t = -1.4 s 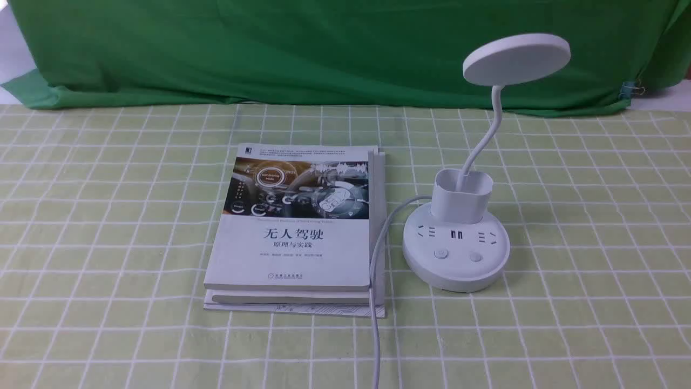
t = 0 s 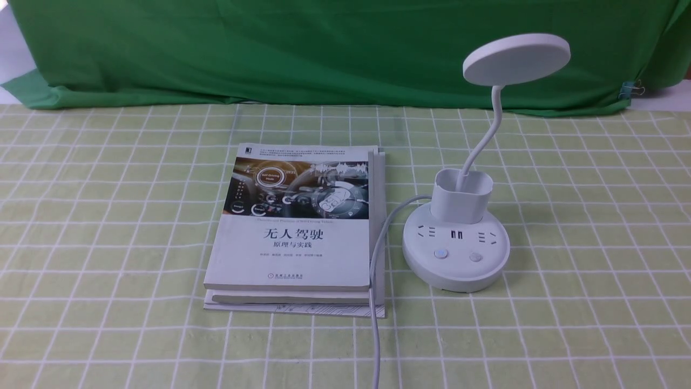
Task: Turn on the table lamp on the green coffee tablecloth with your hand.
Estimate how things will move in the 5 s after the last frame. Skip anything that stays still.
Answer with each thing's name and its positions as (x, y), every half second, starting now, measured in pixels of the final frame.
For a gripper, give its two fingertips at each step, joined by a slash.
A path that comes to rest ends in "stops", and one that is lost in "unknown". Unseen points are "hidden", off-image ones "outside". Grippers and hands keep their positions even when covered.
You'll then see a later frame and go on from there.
black robot gripper: outside outside outside outside (503, 274)/(500, 267) (463, 257)/(461, 251) (446, 249)/(444, 243) (446, 249)/(444, 243) (449, 238)/(446, 231) (476, 283)/(473, 276) (544, 327)/(540, 316)

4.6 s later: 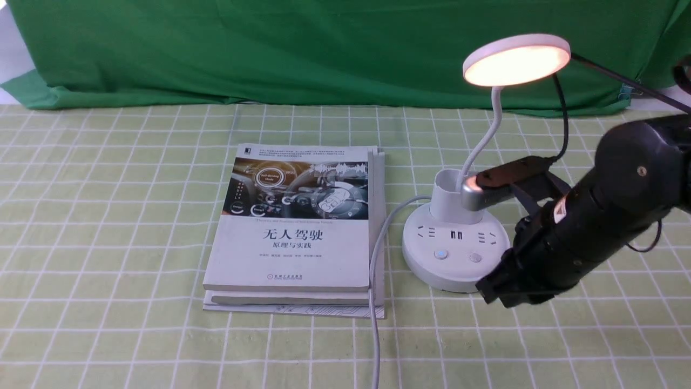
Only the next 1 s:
black robot gripper: (483, 295)/(479, 287) (559, 336)/(555, 323) outside

